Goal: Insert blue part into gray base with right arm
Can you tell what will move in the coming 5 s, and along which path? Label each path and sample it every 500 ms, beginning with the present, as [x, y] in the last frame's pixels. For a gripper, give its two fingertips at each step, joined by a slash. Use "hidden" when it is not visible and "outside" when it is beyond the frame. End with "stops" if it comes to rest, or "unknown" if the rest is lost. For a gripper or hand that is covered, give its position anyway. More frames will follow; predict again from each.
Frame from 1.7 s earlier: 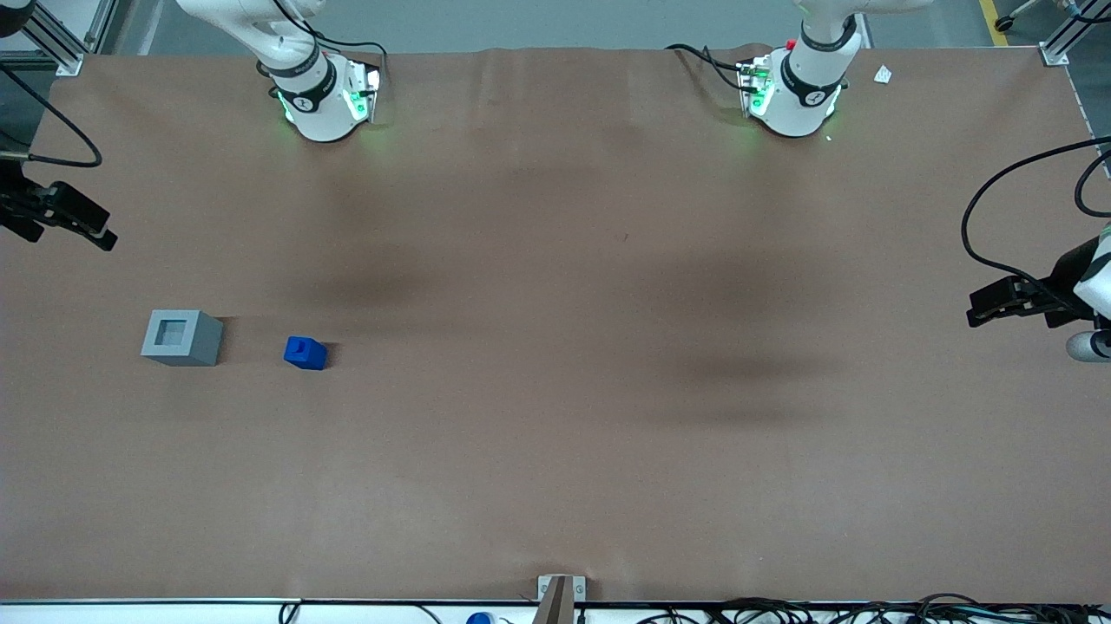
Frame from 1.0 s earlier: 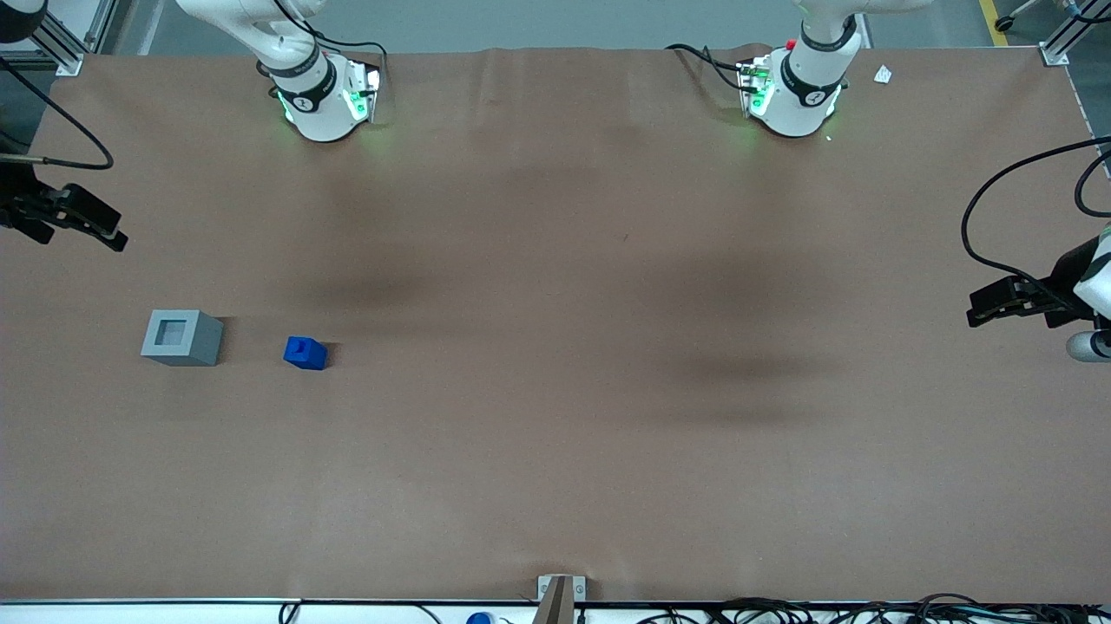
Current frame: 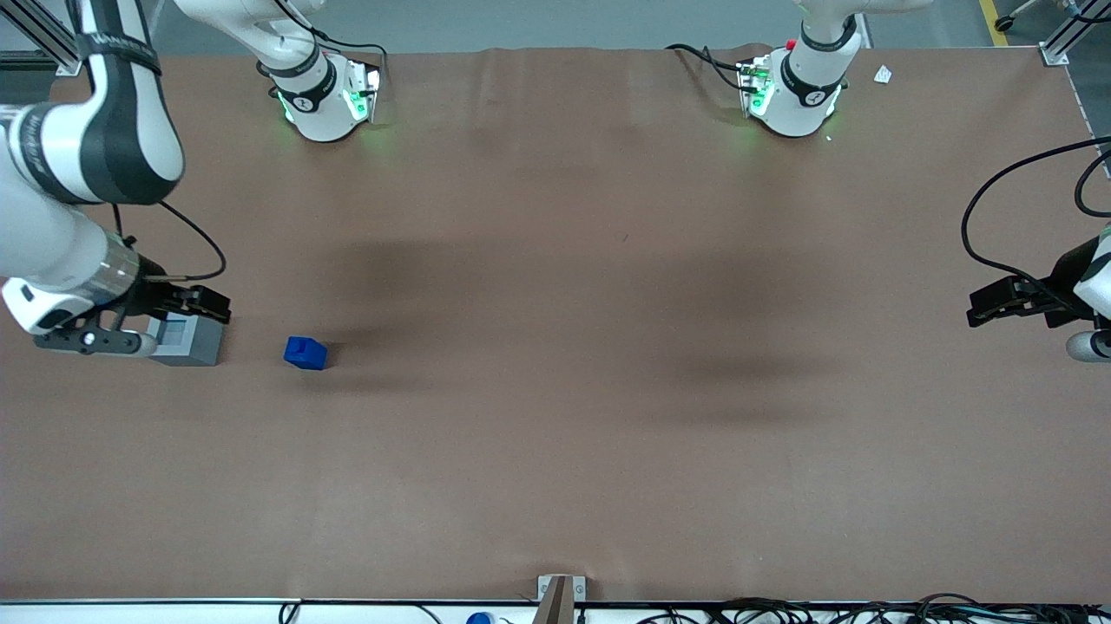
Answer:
blue part: [306, 354] [306, 354] [306, 354] [306, 354] [306, 354] [306, 353] [304, 352] [244, 353] [189, 348] [145, 337] [141, 329]
gripper: [169, 315]/[226, 318] [227, 341]/[278, 345] [261, 355]/[307, 359] [269, 354]/[314, 359] [275, 351]/[318, 356] [288, 352]/[313, 355] [288, 349]/[311, 352] [240, 350]/[265, 355] [158, 346]/[184, 349] [122, 335]/[149, 336] [120, 328]/[147, 328]

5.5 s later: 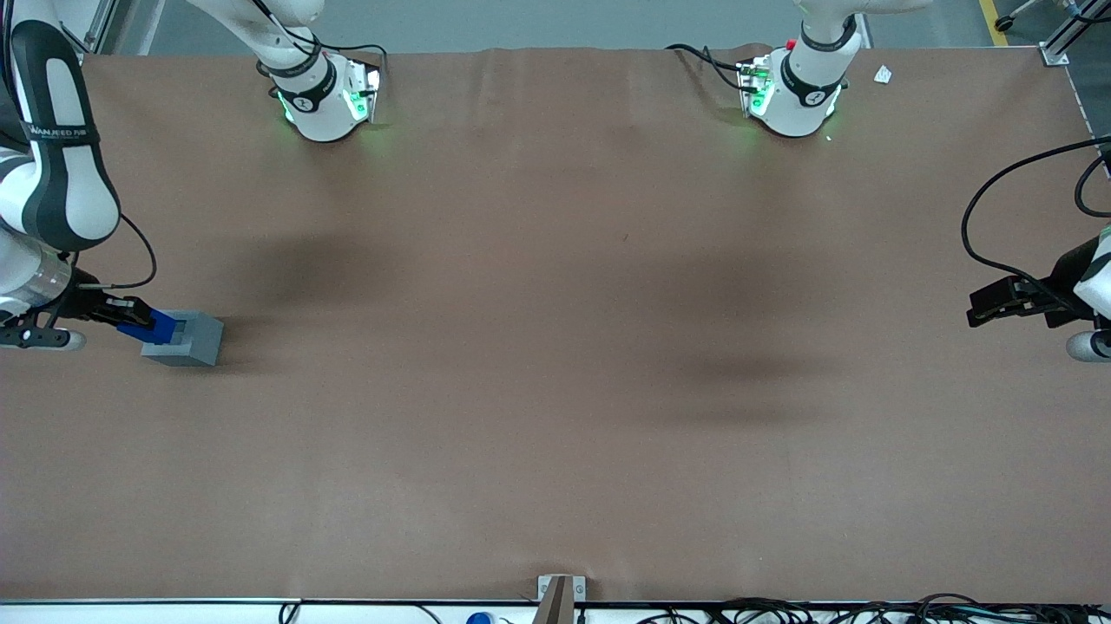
gripper: [127, 324]/[152, 325] [129, 325]/[154, 326] [134, 327]/[159, 329] [136, 327]/[161, 328] [139, 326]/[164, 327] [140, 328]/[165, 329] [130, 331]/[166, 332] [99, 334]/[149, 334] [111, 328]/[166, 327] [118, 308]/[176, 307] [82, 271]/[147, 267]

